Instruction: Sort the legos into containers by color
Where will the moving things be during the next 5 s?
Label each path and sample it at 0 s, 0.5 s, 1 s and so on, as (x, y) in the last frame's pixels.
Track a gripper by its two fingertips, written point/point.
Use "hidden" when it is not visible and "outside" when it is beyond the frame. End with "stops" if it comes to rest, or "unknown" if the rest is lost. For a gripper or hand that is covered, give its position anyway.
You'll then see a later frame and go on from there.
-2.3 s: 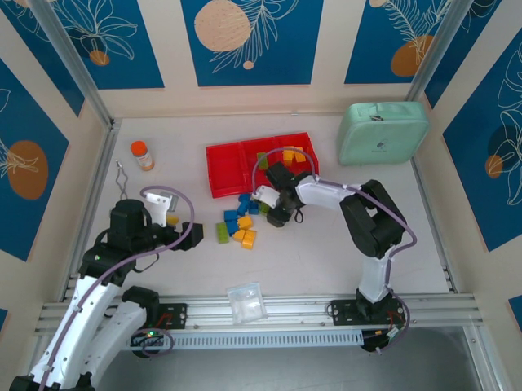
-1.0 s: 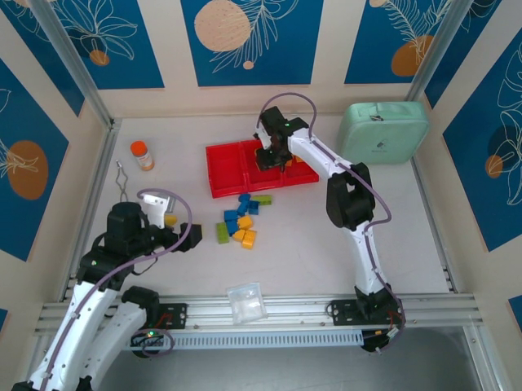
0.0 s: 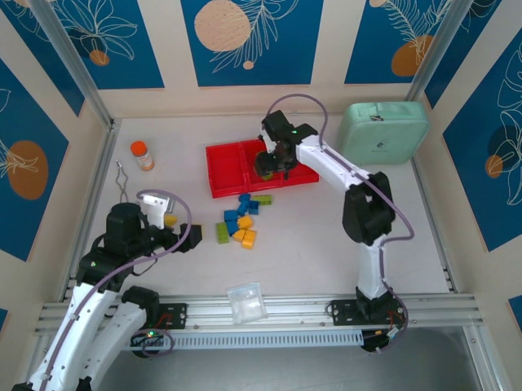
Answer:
blue lego brick: (254, 208) (254, 208) (254, 208) (254, 208) hidden hidden hidden hidden (222, 180) stops
robot's right gripper: (263, 172)/(278, 167) (263, 200)/(290, 199) (248, 200)/(272, 203) (252, 201)/(272, 205) (262, 209)/(270, 210) (241, 181)/(250, 180) (223, 164)/(232, 163) (223, 167)/(232, 167) (219, 167)/(232, 167) (225, 169)/(241, 169) (253, 188)/(280, 184)

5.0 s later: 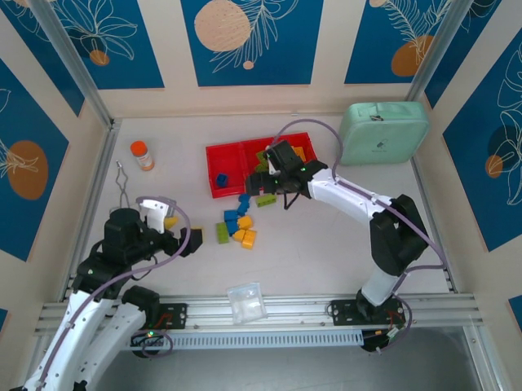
green lego brick: (266, 200) (266, 200) (266, 200) hidden hidden hidden hidden (252, 160) (253, 160) hidden hidden
robot's right gripper: (252, 187)/(279, 184) (259, 205)/(284, 199) (255, 200)/(278, 194) (261, 203)/(279, 197) (263, 199)/(280, 194) (259, 144)/(277, 143) (251, 150)/(266, 156) (248, 154)/(258, 166) (244, 148)/(257, 166) (246, 154)/(262, 169) (244, 197)/(267, 196)

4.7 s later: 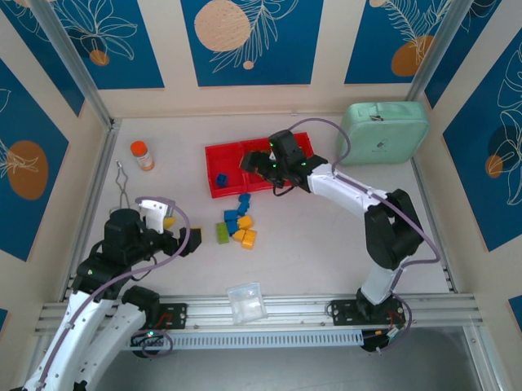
long yellow lego brick: (249, 239) hidden hidden hidden hidden hidden hidden hidden hidden (299, 164) (294, 167)
robot's right gripper: (246, 166)/(266, 175) (247, 230)/(267, 218) (250, 246)/(264, 223) (247, 249)/(257, 227) (248, 248)/(256, 229) (260, 237)/(269, 224) (269, 216)/(281, 204) (289, 158)/(303, 156) (291, 156)/(305, 156) (291, 161)/(309, 165) (287, 161)/(306, 166)

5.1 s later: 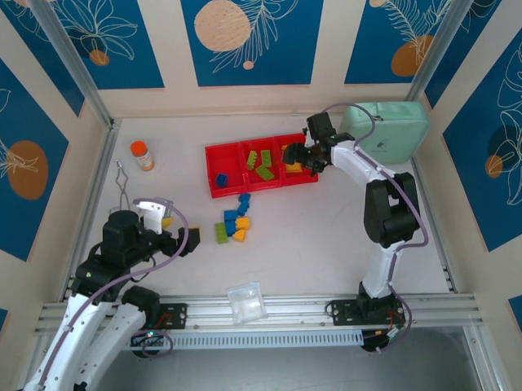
small yellow lego brick: (239, 235) (239, 235) (239, 235) (239, 235) (248, 232) (251, 231) hidden hidden hidden (260, 226) (261, 224)
robot's right gripper: (287, 161)/(306, 166) (269, 173)/(293, 175) (246, 225)/(269, 223) (236, 235)/(258, 235) (242, 232)/(262, 231) (250, 231)/(271, 228) (246, 235)/(267, 230) (251, 235)/(268, 230) (255, 232)/(266, 228) (258, 231)/(267, 227) (253, 222)/(270, 218)

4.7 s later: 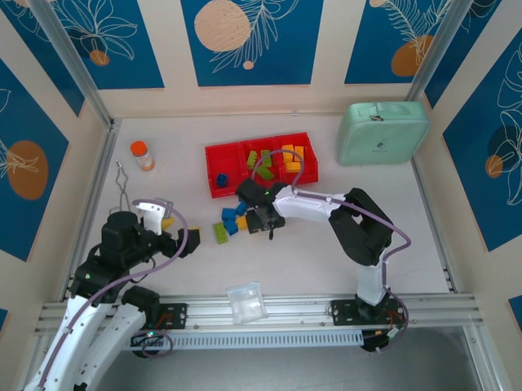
small yellow lego brick: (260, 226) (261, 222) (264, 221) (264, 221) (265, 219) (267, 213) hidden hidden (290, 172) stops
robot's left gripper: (174, 219)/(200, 228) (174, 219)/(200, 228) (174, 219)/(200, 228) (174, 219)/(200, 228) (174, 219)/(200, 228) (174, 219)/(200, 228) (175, 219)/(200, 228) (175, 220)/(201, 228) (175, 219)/(200, 228) (179, 221)/(203, 230) (185, 223)/(208, 235)
robot's right gripper: (257, 227)/(273, 222) (255, 219)/(269, 217) (257, 218)/(272, 215) (258, 218)/(270, 216) (260, 218)/(270, 216) (272, 177)/(283, 176) (291, 144)/(300, 143) (290, 154)/(300, 151) (287, 157)/(304, 155) (266, 187)/(288, 184) (245, 218)/(267, 218)

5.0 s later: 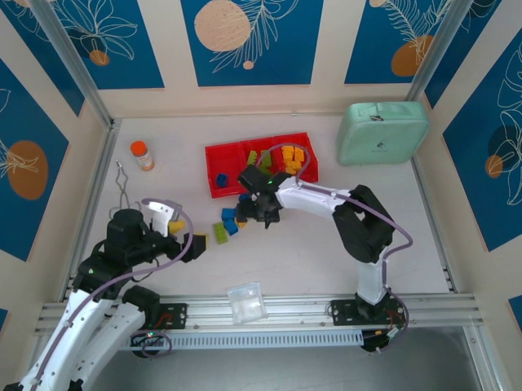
yellow lego brick: (241, 220) (240, 218) (268, 215) (266, 215) (267, 215) (271, 212) (283, 188) (300, 145) (297, 158) stops
robot's left gripper: (186, 223)/(208, 235) (184, 223)/(207, 234) (184, 223)/(207, 234) (184, 223)/(207, 234) (184, 223)/(207, 234) (183, 222)/(207, 233) (183, 222)/(207, 233) (184, 223)/(207, 233) (184, 223)/(208, 232) (173, 221)/(201, 222) (188, 234)/(215, 234)
robot's right gripper: (246, 218)/(267, 217) (240, 215)/(260, 213) (267, 213)/(287, 211) (260, 213)/(281, 210) (262, 216)/(280, 210) (265, 214)/(277, 210) (278, 176)/(290, 173) (294, 147)/(306, 146) (287, 153)/(305, 154) (288, 156)/(315, 157) (301, 189)/(326, 189)

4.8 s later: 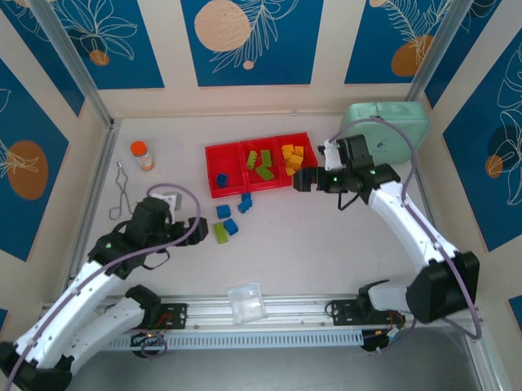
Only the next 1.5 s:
robot's left gripper: (178, 226)/(204, 224) (193, 236)/(217, 233) (200, 238)/(222, 235) (206, 238)/(224, 236)

